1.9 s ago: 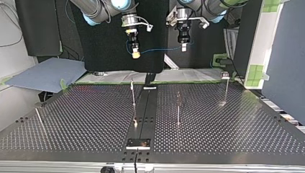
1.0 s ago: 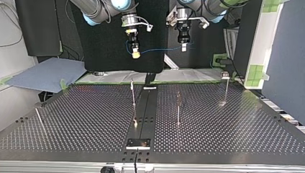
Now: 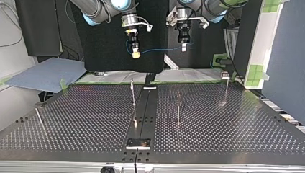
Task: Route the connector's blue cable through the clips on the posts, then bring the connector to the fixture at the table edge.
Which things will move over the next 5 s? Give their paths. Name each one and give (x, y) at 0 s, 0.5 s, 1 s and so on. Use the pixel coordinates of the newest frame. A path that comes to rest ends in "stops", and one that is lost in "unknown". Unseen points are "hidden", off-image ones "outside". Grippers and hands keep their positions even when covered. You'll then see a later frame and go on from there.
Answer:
blue cable: (167, 49) (167, 49) (167, 49) (167, 49) (167, 49) (167, 49) (165, 50) (165, 50) (167, 53) (168, 63) (167, 72)
small cable connector: (138, 52) (138, 52) (138, 52) (138, 52) (138, 52) (137, 51) (135, 48) (135, 47) (136, 53) (134, 65) (128, 74)
robot's left gripper: (184, 50) (184, 50) (184, 50) (184, 50) (184, 50) (184, 50) (184, 52) (184, 50) (185, 54) (194, 60) (197, 70)
robot's right gripper: (136, 55) (136, 55) (136, 55) (136, 55) (136, 55) (136, 53) (133, 51) (133, 49) (134, 56) (133, 68) (125, 78)

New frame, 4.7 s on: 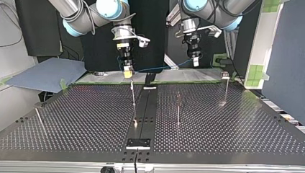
blue cable: (168, 67) (166, 76) (163, 84) (163, 88) (164, 90) (165, 92) (165, 93) (166, 94) (165, 94) (163, 94) (160, 98)
small cable connector: (132, 70) (125, 76) (120, 83) (120, 87) (120, 88) (120, 89) (120, 89) (119, 90) (115, 93) (110, 96) (102, 101)
robot's left gripper: (196, 65) (197, 76) (193, 84) (195, 88) (197, 92) (199, 95) (203, 100) (206, 103) (206, 104) (206, 110) (205, 111)
robot's right gripper: (129, 73) (123, 80) (118, 87) (118, 92) (120, 93) (119, 93) (119, 93) (117, 95) (113, 98) (109, 100) (100, 106)

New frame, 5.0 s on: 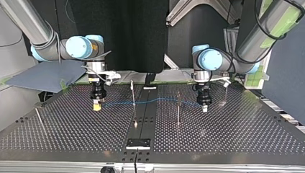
small cable connector: (102, 101) (101, 101) (102, 101) (103, 100) (104, 100) (105, 100) (105, 99) stops
robot's left gripper: (205, 111) (204, 111) (203, 109) (197, 105) (192, 96) (185, 90) (186, 92) (186, 89) (184, 87) (183, 86) (176, 87)
robot's right gripper: (100, 106) (98, 106) (100, 106) (101, 105) (102, 104) (103, 104) (103, 104) stops

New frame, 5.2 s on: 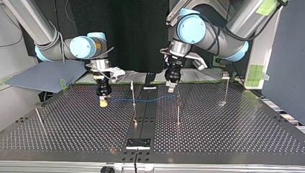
blue cable: (160, 97) (160, 97) (160, 98) (160, 98) (160, 98) (161, 98) (161, 98) (161, 98) (161, 99) (161, 97) (161, 91)
robot's left gripper: (171, 88) (159, 84) (154, 90) (162, 96) (163, 99) (161, 101) (164, 103) (164, 104) (163, 104) (162, 103) (158, 96)

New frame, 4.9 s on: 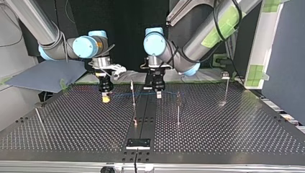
blue cable: (161, 92) (161, 87) (161, 83) (161, 81) (160, 80) (159, 80) (158, 80) (157, 80) (156, 80) (156, 83) (156, 84)
small cable connector: (110, 94) (110, 88) (109, 83) (107, 78) (105, 74) (105, 73) (104, 73) (100, 74) (98, 75) stops
robot's left gripper: (159, 97) (155, 91) (154, 85) (151, 80) (150, 77) (149, 75) (146, 79) (146, 78) (146, 80) (147, 83) (148, 85)
robot's right gripper: (108, 97) (107, 91) (107, 86) (105, 80) (103, 75) (104, 74) (102, 75) (98, 76) (96, 77) stops

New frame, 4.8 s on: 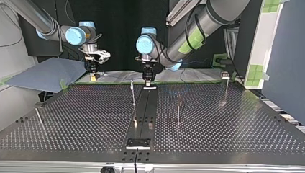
blue cable: (156, 84) (156, 84) (155, 87) (154, 89) (154, 89) (153, 90) (153, 91) (152, 91) (152, 90) (152, 89) (152, 87)
small cable connector: (97, 75) (97, 75) (95, 76) (92, 78) (91, 79) (87, 82) stops
robot's left gripper: (148, 85) (149, 83) (145, 89) (147, 90) (148, 90) (148, 94) (149, 95) (146, 92) (138, 85) (139, 84) (138, 80)
robot's right gripper: (95, 77) (95, 77) (93, 78) (90, 80) (89, 81) (85, 83) stops

